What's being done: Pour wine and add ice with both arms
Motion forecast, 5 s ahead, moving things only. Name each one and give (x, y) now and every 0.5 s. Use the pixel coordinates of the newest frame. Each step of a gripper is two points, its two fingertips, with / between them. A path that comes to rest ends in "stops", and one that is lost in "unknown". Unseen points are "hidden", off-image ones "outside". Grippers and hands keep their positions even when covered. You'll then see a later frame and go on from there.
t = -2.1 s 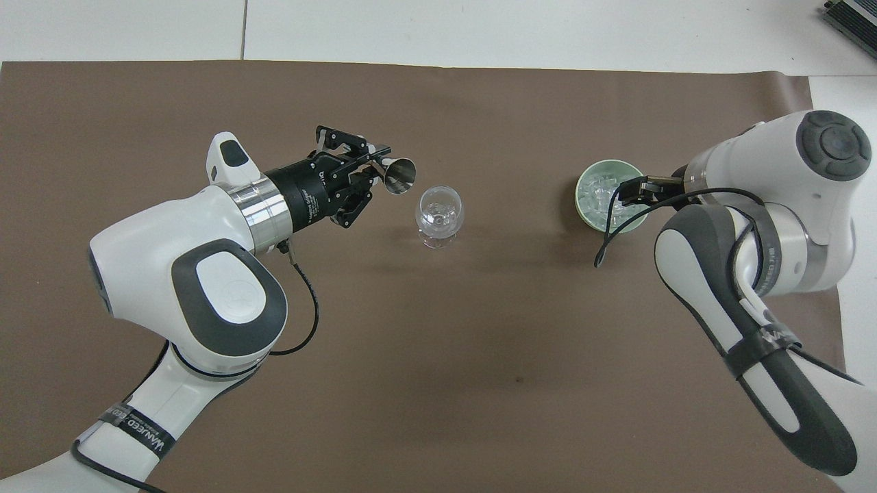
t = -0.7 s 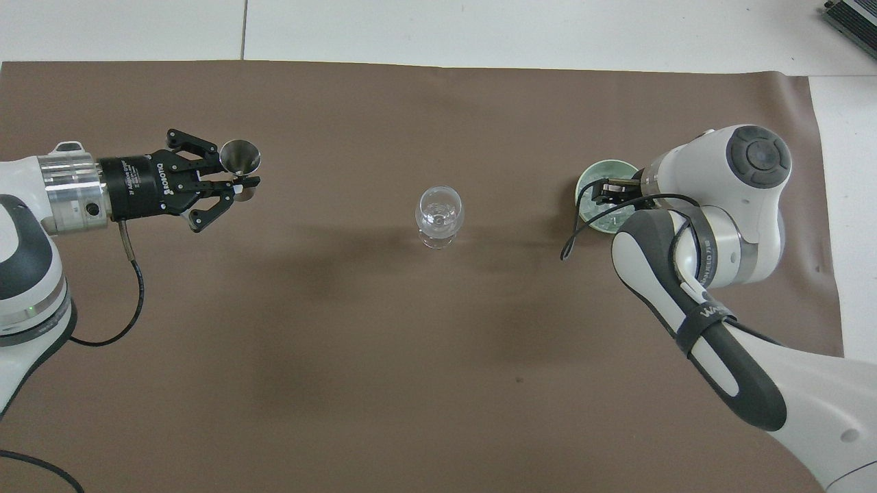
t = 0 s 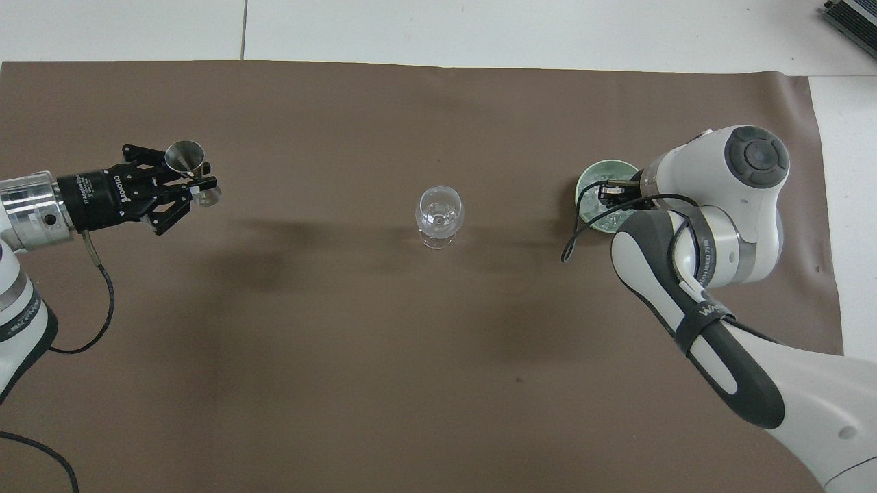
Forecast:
metal jigger: (193, 171) (172, 180) (156, 196) (160, 208) (161, 217) (164, 223) (168, 228) (170, 228) stops
robot's left gripper: (208, 167)/(213, 178) (193, 172)/(198, 183) (168, 195)/(173, 205) (176, 201)/(182, 210) (174, 208)/(180, 218) (179, 214)/(185, 223) (183, 218)/(189, 227) (183, 218)/(189, 227) (187, 219)/(193, 228) (184, 214)/(191, 223) (184, 212)/(191, 220)
robot's right gripper: (625, 204)/(608, 201) (623, 203)/(611, 202) (626, 199)/(614, 198) (632, 190)/(618, 190) (595, 172)/(581, 172) (517, 182)/(502, 183) (479, 183)/(463, 184) (448, 192)/(433, 192) (446, 186)/(430, 186) (446, 197)/(431, 197) (446, 201)/(432, 201)

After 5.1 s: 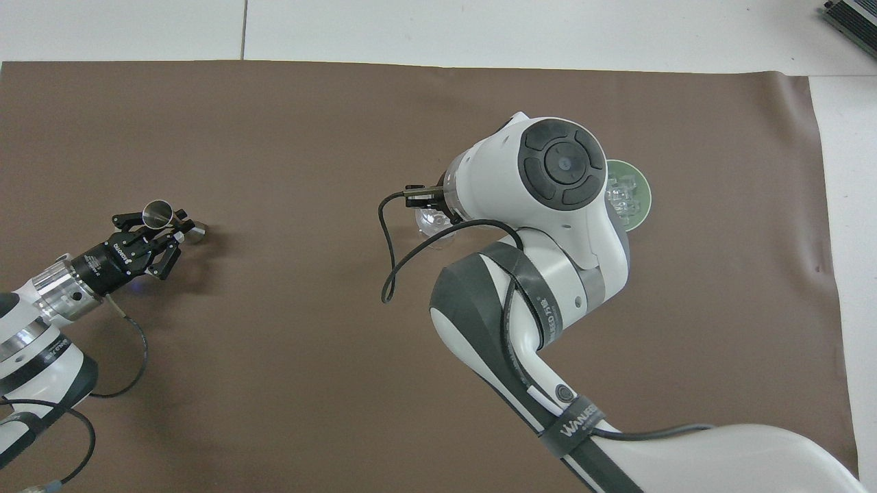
robot's left gripper: (184, 212)/(191, 220) (184, 210)/(193, 220) (179, 206)/(195, 225) (166, 200)/(193, 239) (142, 201)/(164, 245) (109, 193)/(123, 243) (70, 187)/(73, 242) (26, 161)/(20, 220) (20, 143)/outside (26, 142)/outside (64, 175)/outside
robot's right gripper: (446, 201)/(432, 201) (447, 200)/(432, 200) (447, 200)/(433, 200) (447, 201)/(433, 201) (449, 201)/(431, 201) (451, 203)/(433, 203) (474, 200)/(456, 200) (627, 184)/(600, 183) (746, 211)/(690, 206) (859, 230)/(786, 225) (872, 246)/(795, 246)

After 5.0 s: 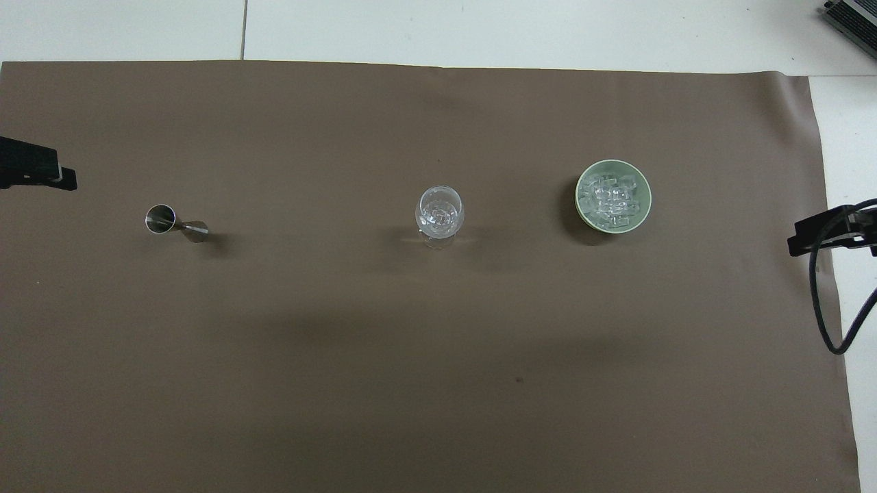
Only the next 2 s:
robot's left gripper: (67, 179)/outside (104, 229)/(23, 232) (81, 231)/outside (75, 218)/outside (76, 222)/outside

